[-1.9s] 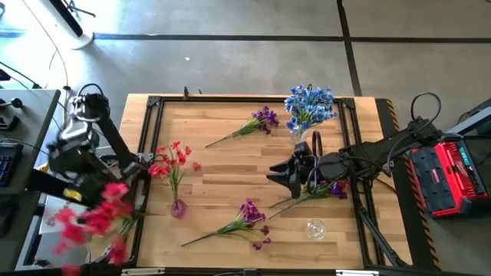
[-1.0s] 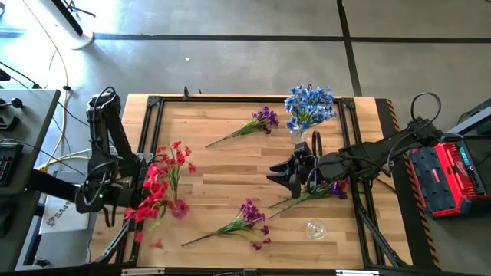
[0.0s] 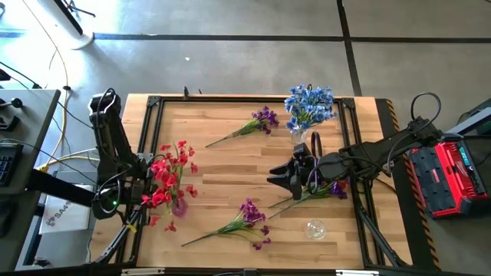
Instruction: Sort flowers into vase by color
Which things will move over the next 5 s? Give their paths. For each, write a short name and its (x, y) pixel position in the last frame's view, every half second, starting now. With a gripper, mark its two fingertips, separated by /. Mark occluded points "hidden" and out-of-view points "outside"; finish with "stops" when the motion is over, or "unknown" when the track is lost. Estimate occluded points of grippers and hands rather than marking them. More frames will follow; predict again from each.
red flower bunch: (166, 192) (158, 194) (156, 191) (157, 188) (160, 176) (158, 176) (156, 175) (156, 175) (157, 175) (159, 181) (160, 178)
robot's left gripper: (175, 198)/(175, 199) (173, 196)/(172, 201) (169, 189)/(167, 200) (164, 185)/(160, 199) (157, 174)/(153, 189) (155, 171)/(151, 186) (148, 171)/(140, 191) (145, 178)/(136, 198) (152, 171)/(152, 193) (157, 180)/(150, 203) (159, 170)/(158, 194)
robot's right gripper: (268, 179)/(270, 173) (268, 180)/(270, 174) (269, 184)/(272, 178) (269, 184)/(272, 178) (274, 184)/(278, 179) (276, 187)/(281, 182) (280, 192)/(285, 187) (282, 195)/(286, 190) (283, 197)/(288, 192) (284, 202)/(288, 197) (284, 213)/(289, 207)

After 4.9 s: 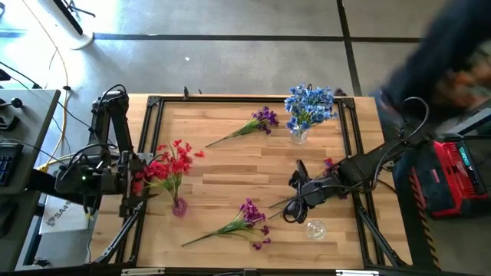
robot's left gripper: (158, 171)/(157, 194) (159, 177)/(151, 199) (158, 173)/(147, 180) (152, 177)/(139, 182) (148, 175)/(135, 194) (148, 169)/(143, 195) (152, 152)/(144, 177) (157, 134)/(153, 159) (181, 131)/(181, 150) (199, 120)/(201, 136) (219, 119)/(221, 134)
robot's right gripper: (284, 213)/(289, 207) (283, 210)/(288, 204) (279, 207)/(284, 202) (278, 205)/(283, 200) (277, 206)/(281, 200) (277, 208)/(281, 201) (277, 207)/(281, 200) (282, 199)/(289, 195) (302, 194)/(307, 194) (306, 195)/(311, 196) (295, 188)/(304, 190)

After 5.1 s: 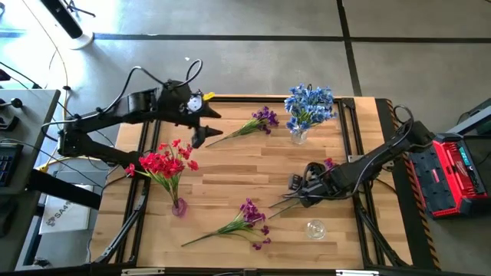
red flower bunch: (316, 182) (316, 182) (317, 182) (318, 182) (318, 181) (303, 177) (287, 167) (281, 149) (281, 129) (278, 113) (257, 98)
purple flower bunch: (318, 192) (318, 192) (319, 192) (321, 192) (321, 192) (308, 188) (296, 187) (292, 189) (285, 189) stops
robot's left gripper: (220, 117)/(222, 131) (215, 104)/(220, 116) (211, 96)/(216, 108) (205, 91)/(210, 102) (203, 89)/(209, 100) (204, 88)/(209, 99) (206, 93)/(211, 103) (209, 96)/(213, 106) (210, 96)/(209, 105) (217, 97)/(212, 106) (230, 102)/(224, 113)
robot's right gripper: (296, 187)/(303, 190) (297, 195)/(304, 197) (304, 193)/(311, 196) (302, 192)/(308, 195) (300, 192)/(306, 195) (296, 194)/(296, 194) (283, 196)/(283, 196) (275, 178)/(275, 178) (268, 163)/(268, 163) (264, 145)/(264, 145) (244, 130)/(244, 130)

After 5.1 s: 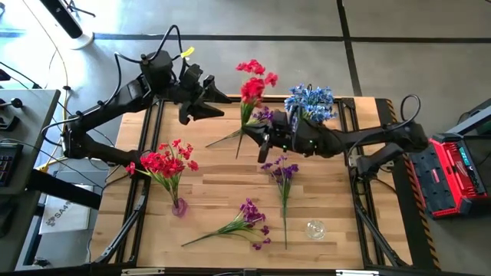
red flower bunch: (252, 95) (249, 95) (247, 96) (243, 98) (221, 97) (186, 95) (151, 92) (127, 86) (133, 126) (146, 165) (154, 182)
robot's left gripper: (231, 102)/(224, 113) (242, 107)/(237, 119) (254, 114)/(248, 126) (253, 118)/(249, 126) (246, 117)/(245, 119) (228, 113)/(228, 113) (179, 107)/(179, 107) (152, 101)/(152, 101) (161, 148)/(161, 148) (171, 182)/(171, 182) (173, 195)/(173, 195)
robot's right gripper: (242, 128)/(242, 128) (240, 126)/(240, 126) (240, 129)/(240, 129) (240, 130)/(240, 130) (241, 130)/(241, 130) (244, 128)/(247, 125) (246, 128)/(249, 126) (246, 143)/(248, 140) (247, 148)/(250, 145) (248, 149)/(251, 146) (248, 154)/(251, 151)

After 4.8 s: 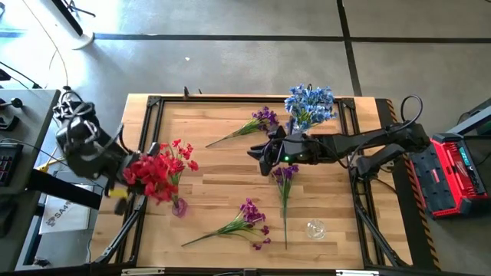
red flower bunch: (153, 179) (155, 187) (157, 195) (160, 202) (162, 203) (161, 204) (164, 206) (160, 228) (152, 231) stops
robot's left gripper: (173, 192)/(173, 192) (173, 197)/(173, 197) (172, 205)/(172, 205) (175, 204)/(175, 204) (177, 203)/(177, 203) (173, 201)/(172, 210) (166, 197)/(161, 209) (158, 195)/(149, 209) (151, 194)/(138, 207) (148, 169)/(136, 182) (146, 148)/(135, 162)
robot's right gripper: (248, 152)/(251, 149) (249, 158)/(251, 155) (250, 163)/(252, 160) (251, 164)/(253, 161) (251, 165)/(253, 161) (251, 167)/(253, 164) (251, 170)/(253, 166) stops

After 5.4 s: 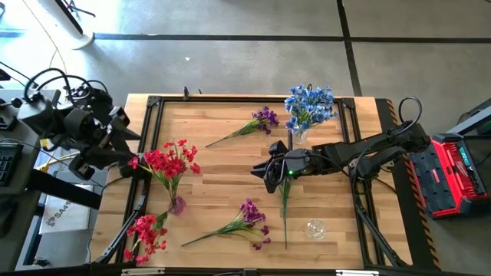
robot's left gripper: (142, 140)/(132, 156) (150, 122)/(144, 137) (173, 124)/(170, 141) (210, 116)/(211, 129) (234, 111)/(236, 122) (241, 109)/(244, 118) (241, 109)/(244, 119) (241, 117)/(243, 126) (239, 121)/(241, 127) (237, 128)/(238, 133) (235, 130)/(237, 135)
robot's right gripper: (251, 172)/(254, 169) (251, 171)/(254, 168) (249, 170)/(251, 168) (257, 178)/(259, 176) (269, 185)/(273, 185) (271, 184)/(275, 183) (271, 178)/(275, 177) (270, 176)/(274, 177) (269, 183)/(273, 184) stops

